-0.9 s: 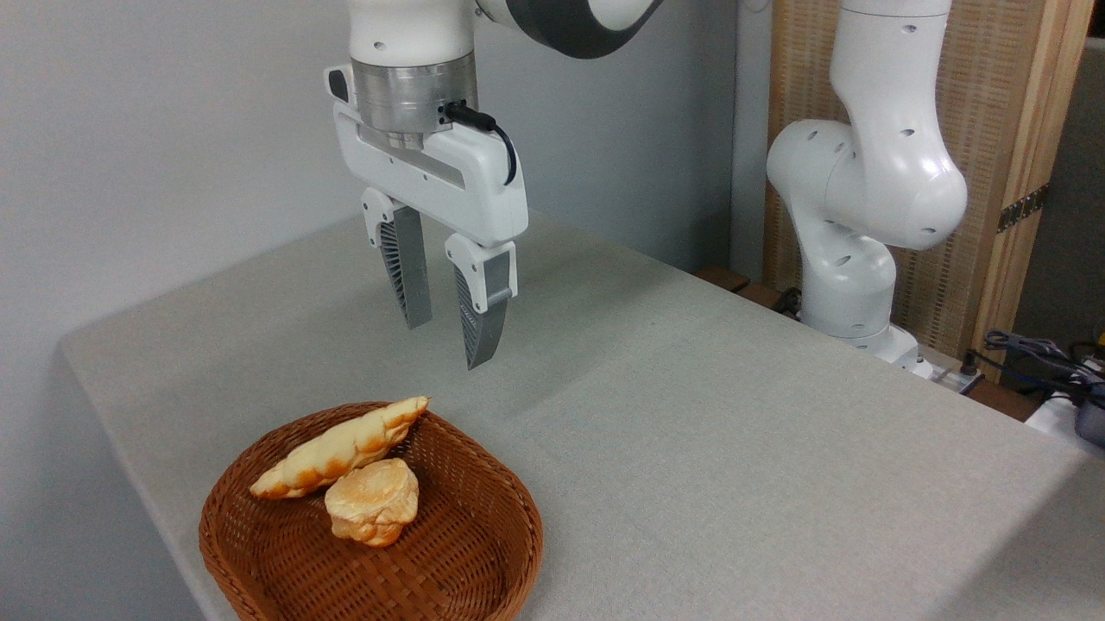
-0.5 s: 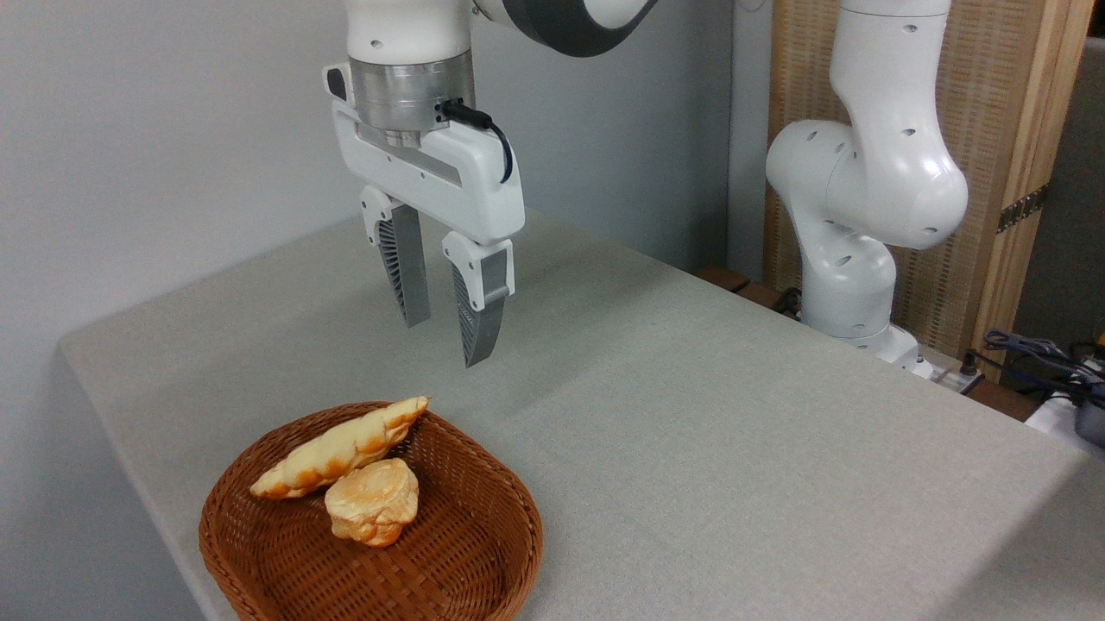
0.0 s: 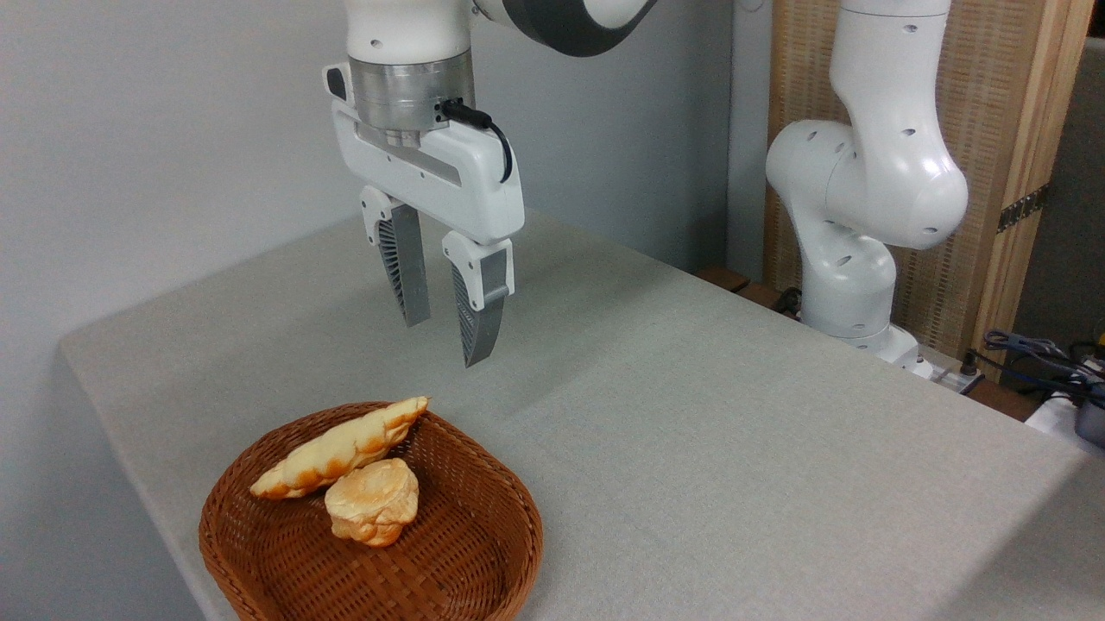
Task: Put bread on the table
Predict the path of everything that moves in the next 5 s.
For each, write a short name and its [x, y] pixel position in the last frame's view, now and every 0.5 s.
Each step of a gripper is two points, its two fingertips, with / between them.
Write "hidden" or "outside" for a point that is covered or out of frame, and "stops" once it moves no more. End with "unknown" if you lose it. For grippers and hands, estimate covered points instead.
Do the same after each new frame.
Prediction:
long pointed bread roll: [338, 450] [338, 450] [338, 450] [338, 450] [338, 450] [338, 450] [340, 452] [326, 419] [397, 350] [455, 333] [527, 385]
robot gripper: [416, 323]/[473, 364] [394, 326]/[451, 369] [358, 385]/[409, 434] [338, 419]/[386, 467] [336, 434]/[372, 472] [339, 437]/[366, 465] [343, 439]/[360, 458] [330, 401]/[347, 418] [397, 335]/[414, 351] [450, 323]/[466, 339] [462, 317]/[493, 349]

